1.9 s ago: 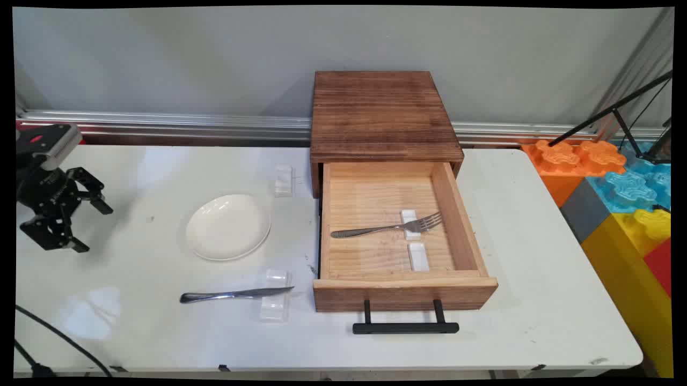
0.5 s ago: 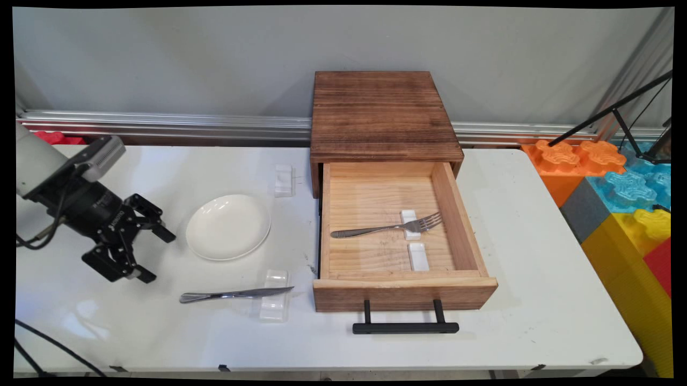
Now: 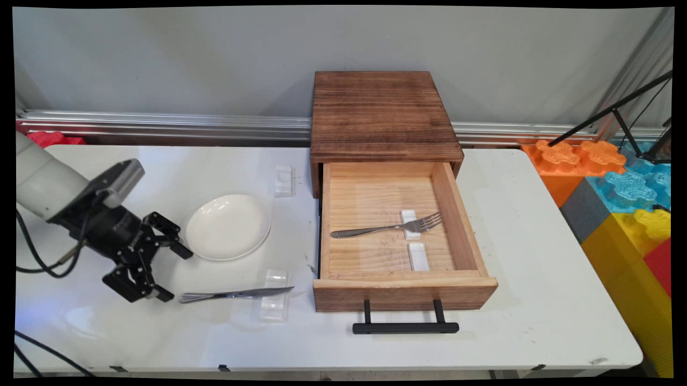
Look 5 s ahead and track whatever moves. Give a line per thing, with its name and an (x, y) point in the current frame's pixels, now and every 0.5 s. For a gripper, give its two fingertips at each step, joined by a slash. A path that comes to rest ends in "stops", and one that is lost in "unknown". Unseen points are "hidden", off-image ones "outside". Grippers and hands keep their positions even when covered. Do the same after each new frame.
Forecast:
black robot gripper: (190, 255)/(171, 297) (207, 266)/(190, 309) (220, 271)/(204, 314) (227, 272)/(210, 315) (230, 273)/(213, 315) (233, 279)/(219, 314) (232, 293)/(228, 305) (230, 298)/(226, 306) (232, 292)/(227, 301) (235, 286)/(231, 295) (238, 277)/(233, 286)

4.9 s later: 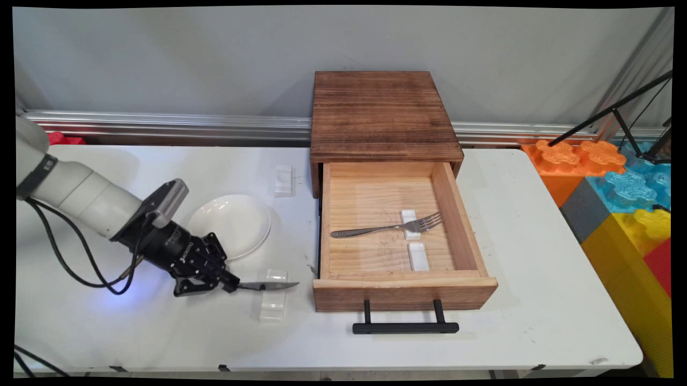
silver table knife: (238, 285) (237, 272) (234, 251) (231, 229) (265, 214) (305, 206) (349, 211) (381, 223) (398, 237) (399, 248) (395, 256)
black robot gripper: (238, 281)/(234, 289) (236, 267)/(232, 276) (233, 245)/(228, 255) (229, 223)/(224, 233) (262, 209)/(257, 220) (302, 202)/(298, 212) (347, 207)/(343, 216) (378, 220)/(374, 229) (396, 234)/(391, 244) (398, 245)/(393, 254) (394, 253)/(390, 261)

